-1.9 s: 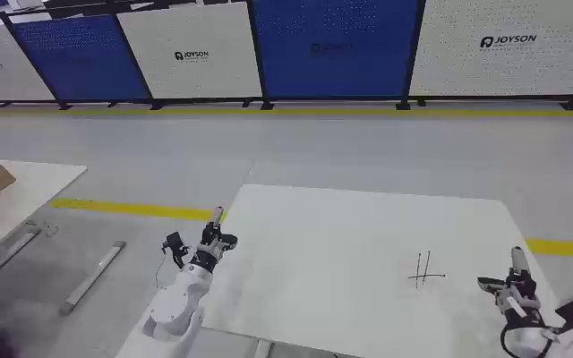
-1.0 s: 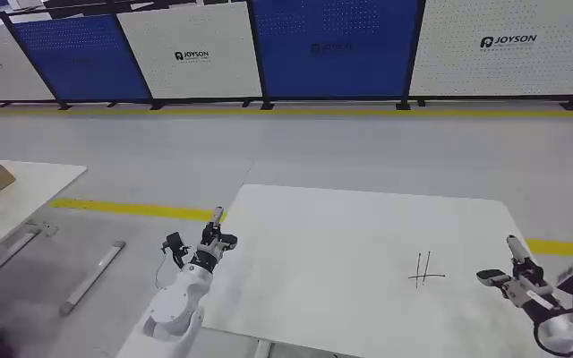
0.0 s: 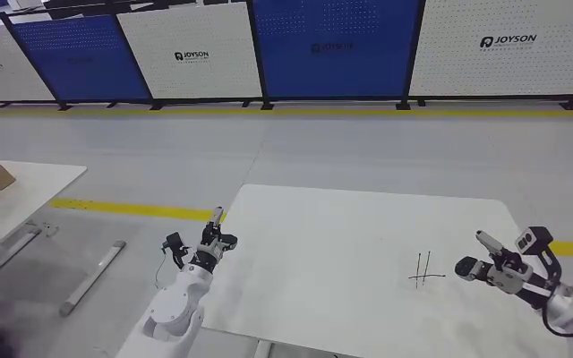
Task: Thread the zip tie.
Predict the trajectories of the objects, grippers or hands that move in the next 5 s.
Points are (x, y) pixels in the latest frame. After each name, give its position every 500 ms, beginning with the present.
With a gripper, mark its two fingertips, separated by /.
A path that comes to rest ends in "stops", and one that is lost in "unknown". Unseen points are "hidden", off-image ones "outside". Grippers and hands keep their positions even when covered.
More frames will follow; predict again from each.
robot's right gripper: (478, 232)/(455, 264) (469, 239)/(455, 271) (467, 252)/(460, 290) (466, 254)/(461, 290) (449, 262)/(454, 295) (451, 256)/(457, 288) (440, 257)/(449, 288) (437, 264)/(443, 282) (438, 268)/(442, 281) (438, 271)/(441, 281) (443, 273)/(443, 274)

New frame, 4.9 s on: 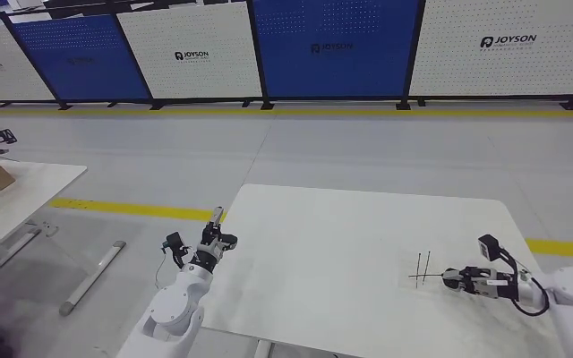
black zip tie: (428, 275) (445, 250) (415, 250) (384, 250) (377, 247) (370, 245) (361, 245) (350, 246) (340, 243) (338, 245) (336, 246)
robot's left gripper: (230, 234)/(219, 204) (230, 234)/(219, 204) (230, 234)/(219, 204) (230, 234)/(219, 204) (273, 225)/(264, 197) (307, 240)/(307, 214) (319, 268)/(313, 233) (326, 271)/(322, 238) (329, 271)/(329, 241) (342, 262)/(346, 238) (333, 254)/(340, 231)
robot's right gripper: (441, 276)/(441, 276) (460, 252)/(459, 252) (444, 248)/(444, 248) (398, 251)/(398, 251) (398, 251)/(398, 251) (398, 250)/(398, 250) (367, 252)/(367, 252) (357, 248)/(357, 249) (352, 246)/(352, 246) stops

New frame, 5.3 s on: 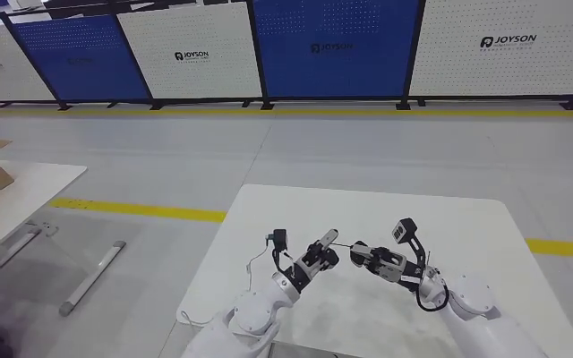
black zip tie: (337, 244) (337, 244) (336, 244) (336, 244) (334, 244) (327, 239) (318, 233) (313, 222) (310, 207) (306, 204) (310, 221)
robot's left gripper: (333, 250)/(336, 228) (339, 243)/(339, 232) (342, 240)/(342, 238) (342, 241)/(342, 237) (342, 240)/(342, 240) (330, 239)/(330, 239) (326, 238)/(326, 237) (321, 210)/(321, 210) (311, 192)/(311, 191) (313, 202)/(313, 202) (312, 202)/(312, 202)
robot's right gripper: (349, 247)/(349, 247) (349, 247)/(349, 247) (349, 247)/(349, 247) (349, 247)/(349, 247) (349, 245)/(347, 249) (395, 227)/(375, 253) stops

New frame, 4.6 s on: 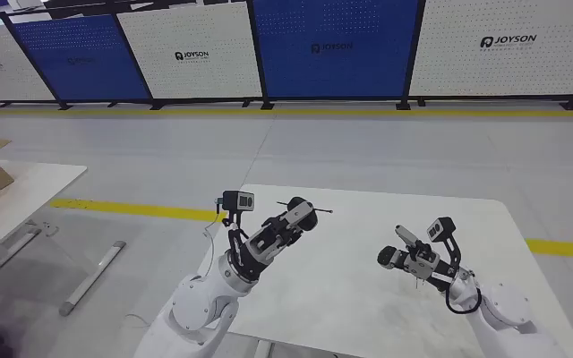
black zip tie: (304, 207) (311, 224) (317, 242) (322, 256) (323, 257) (324, 258) (328, 243) (330, 224) (330, 238) (326, 256) (327, 258)
robot's left gripper: (311, 202)/(311, 202) (316, 206)/(316, 206) (328, 246)/(328, 246) (330, 251)/(330, 251) (337, 261)/(337, 261) (331, 255)/(332, 254) (335, 246)/(336, 246) (333, 207)/(333, 207) (338, 234)/(338, 234) (333, 255)/(333, 255) (337, 254)/(337, 253)

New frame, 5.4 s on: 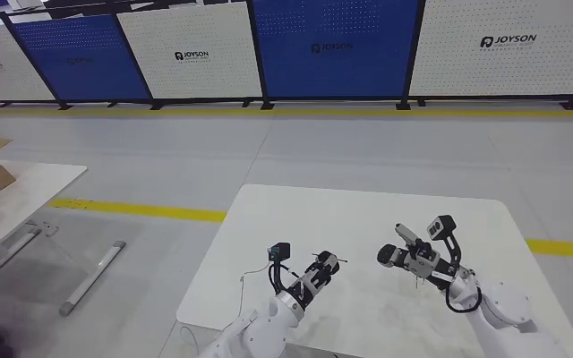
robot's right gripper: (398, 225)/(378, 251) (389, 238)/(395, 257) (390, 234)/(394, 254) (388, 247)/(419, 252) (388, 244)/(425, 249) (387, 256)/(431, 257) (390, 267)/(435, 267) (389, 260)/(434, 265) (396, 264)/(434, 269) (403, 268)/(432, 272) (405, 270)/(426, 274)

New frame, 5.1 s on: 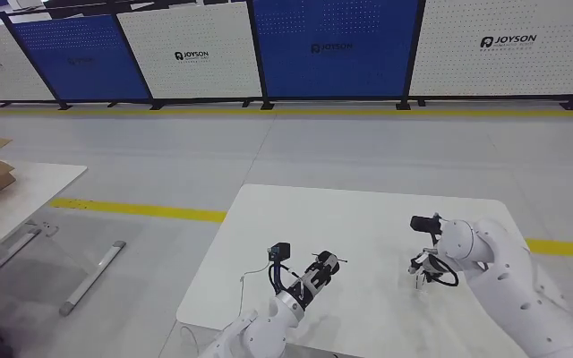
black zip tie: (418, 270) (418, 270) (418, 270) (418, 270) (416, 269) (419, 258) (420, 255) (417, 251) (406, 242) (395, 244) (387, 244)
robot's right gripper: (406, 271)/(426, 274) (408, 273)/(423, 275) (409, 272)/(421, 274) (409, 272)/(419, 274) (413, 272)/(414, 272) (416, 261)/(416, 261) (414, 255)/(414, 255) (410, 256)/(410, 256) (394, 241)/(394, 241) (388, 240)/(388, 241) (380, 242)/(380, 242)

